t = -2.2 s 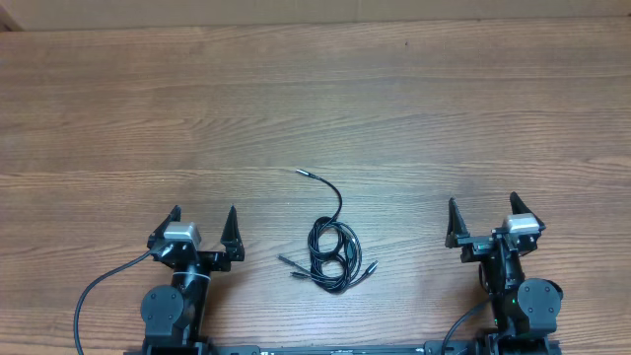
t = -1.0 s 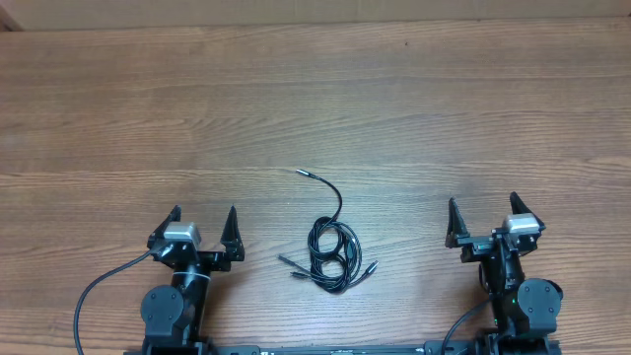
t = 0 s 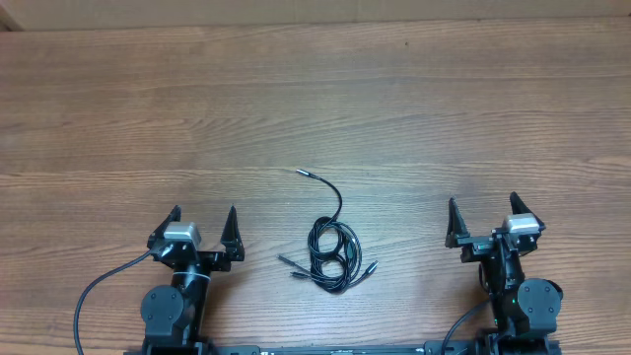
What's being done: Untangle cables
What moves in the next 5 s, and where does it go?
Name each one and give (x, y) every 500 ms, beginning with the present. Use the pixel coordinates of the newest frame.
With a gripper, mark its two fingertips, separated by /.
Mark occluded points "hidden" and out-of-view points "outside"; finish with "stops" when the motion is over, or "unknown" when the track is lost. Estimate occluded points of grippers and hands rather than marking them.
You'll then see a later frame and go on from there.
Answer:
robot's left gripper: (180, 207)/(231, 209) (180, 207)/(231, 209) (188, 220)/(238, 222) (186, 208)/(240, 219) (204, 190)/(256, 209) (219, 185)/(267, 204) (274, 196)/(313, 224) (288, 208)/(324, 233) (295, 218)/(330, 238) (291, 214)/(332, 233) (287, 211)/(328, 227)

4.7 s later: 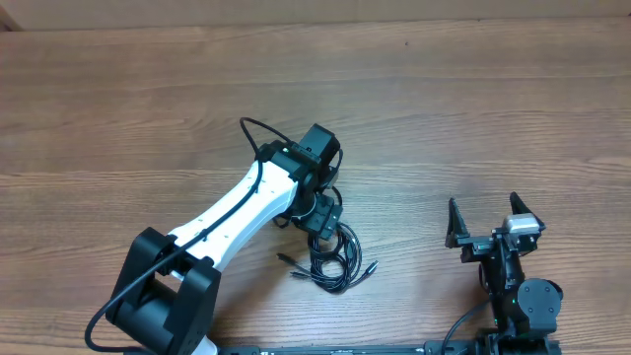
tangled black cable bundle: (332, 250) (332, 250) (332, 250) (332, 251) (333, 251) (333, 251) (334, 254) (354, 243) (363, 208) (374, 185) (387, 171)
robot's left gripper: (290, 213)/(328, 229) (287, 210)/(329, 227) (287, 211)/(328, 229) (292, 220)/(324, 235) (300, 221)/(324, 232) (313, 228)/(325, 234) (319, 231)/(320, 232) (342, 219)/(343, 219) (341, 188)/(341, 188) (348, 153)/(349, 153) (360, 152)/(360, 152)
robot's right gripper: (455, 200)/(510, 194) (455, 200)/(510, 194) (455, 200)/(510, 194) (455, 200)/(510, 194) (455, 200)/(510, 194) (455, 200)/(510, 194) (455, 200)/(510, 194) (455, 200)/(510, 194) (455, 200)/(510, 194) (457, 196)/(514, 190) (471, 213)/(522, 215)

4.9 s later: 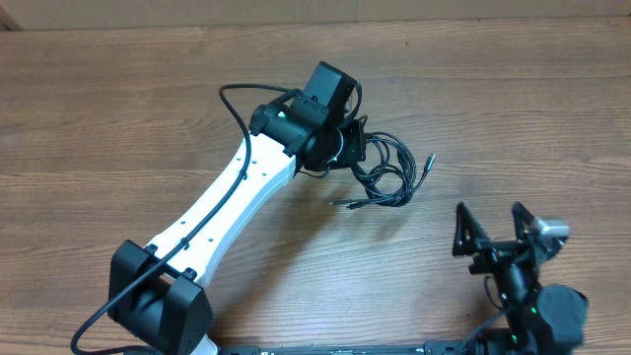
tangled black cable bundle: (385, 171) (397, 175) (410, 178) (414, 178) (421, 179) (422, 183) (420, 185) (396, 175) (402, 147) (403, 164) (416, 188)
robot's left gripper: (357, 152)/(357, 152) (378, 158)/(378, 158) (384, 162)/(384, 162) (386, 164)/(387, 164) (389, 173)/(389, 173) (390, 182)/(390, 181) (386, 178)/(386, 178) (361, 156)/(361, 156) (373, 132)/(374, 131) (379, 142)/(379, 142) (394, 156)/(394, 156)
robot's right gripper: (464, 206)/(515, 206) (448, 223)/(490, 230) (424, 216)/(448, 222) (425, 217)/(444, 222) (434, 210)/(447, 218) (442, 201)/(445, 203) (442, 207)/(442, 207) (437, 206)/(450, 213) (432, 204)/(448, 219) (451, 191)/(475, 202) (439, 198)/(469, 193)

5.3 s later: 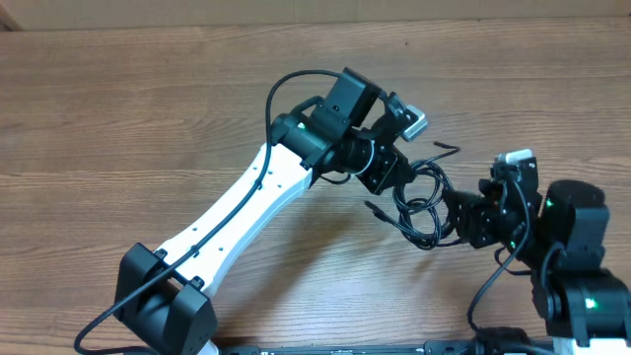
tangled black cable bundle: (424, 202) (421, 199) (423, 195) (420, 192) (416, 188) (417, 180) (417, 173) (422, 172) (422, 171) (411, 176) (400, 191)
robot's left gripper: (411, 174)/(411, 174) (409, 174)/(409, 174) (407, 184)/(407, 184) (378, 199)/(378, 199) (368, 206)/(368, 206) (372, 194)/(372, 194) (379, 192)/(379, 192) (386, 202)/(387, 202) (382, 203)/(382, 203) (371, 202)/(371, 202) (367, 206)/(367, 206)
robot's right gripper: (447, 192)/(477, 183) (440, 191)/(462, 186) (463, 185)/(489, 186) (467, 178)/(496, 182) (473, 169)/(492, 172) (475, 158)/(475, 158) (454, 139)/(454, 139) (452, 125)/(452, 125) (454, 117)/(454, 117) (469, 110)/(477, 108) (454, 125)/(509, 120)

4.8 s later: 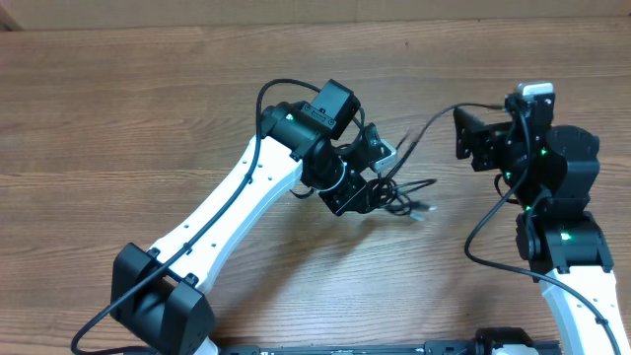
tangled black cable bundle: (396, 189) (405, 194) (385, 143) (398, 120) (388, 96) (388, 99) (399, 119) (403, 123) (405, 123) (395, 128) (385, 135)
robot's left gripper: (364, 205)/(364, 205) (374, 198)/(374, 198) (364, 154)/(364, 154) (374, 134)/(374, 134) (361, 94)/(361, 94) (370, 96)/(371, 96) (397, 111)/(398, 111) (397, 111)/(397, 111) (395, 115)/(395, 115) (366, 106)/(366, 106) (350, 116)/(350, 116)
robot's right gripper: (458, 112)/(510, 105) (447, 144)/(498, 141) (408, 171)/(442, 155) (405, 165)/(422, 176) (417, 143)/(422, 176) (413, 130)/(408, 162) (414, 120)/(405, 147) (416, 123)/(409, 140) (414, 128)/(414, 129) (405, 137)/(405, 137) (399, 140)/(399, 140)

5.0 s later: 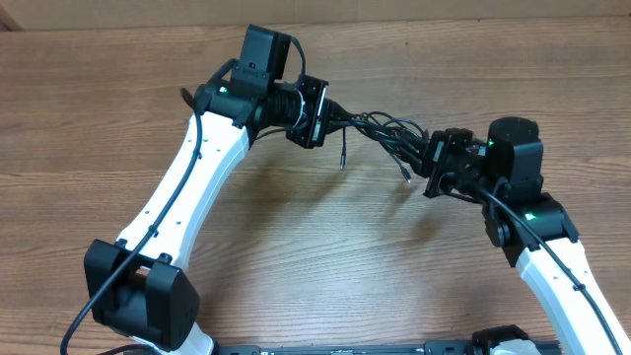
tangled black cable bundle: (385, 135) (375, 128) (366, 139) (347, 128) (345, 124) (369, 137) (388, 139) (404, 140) stops
robot's left gripper: (350, 116)/(350, 116) (339, 113)/(339, 112) (340, 99)/(340, 98) (327, 77)/(327, 77) (329, 79)/(329, 79) (354, 100)/(354, 100) (380, 119)/(380, 119) (380, 131)/(380, 130) (380, 131)/(380, 131) (379, 130)/(379, 130) (373, 127)/(373, 127)
robot's right gripper: (399, 140)/(399, 140) (388, 137)/(388, 137) (380, 168)/(380, 168) (373, 189)/(379, 190) (372, 167)/(387, 192) (385, 150)/(386, 196) (399, 140)/(394, 166) (412, 139)/(408, 151) (411, 141)/(409, 147) (407, 141)/(406, 144) (401, 145)/(401, 145)

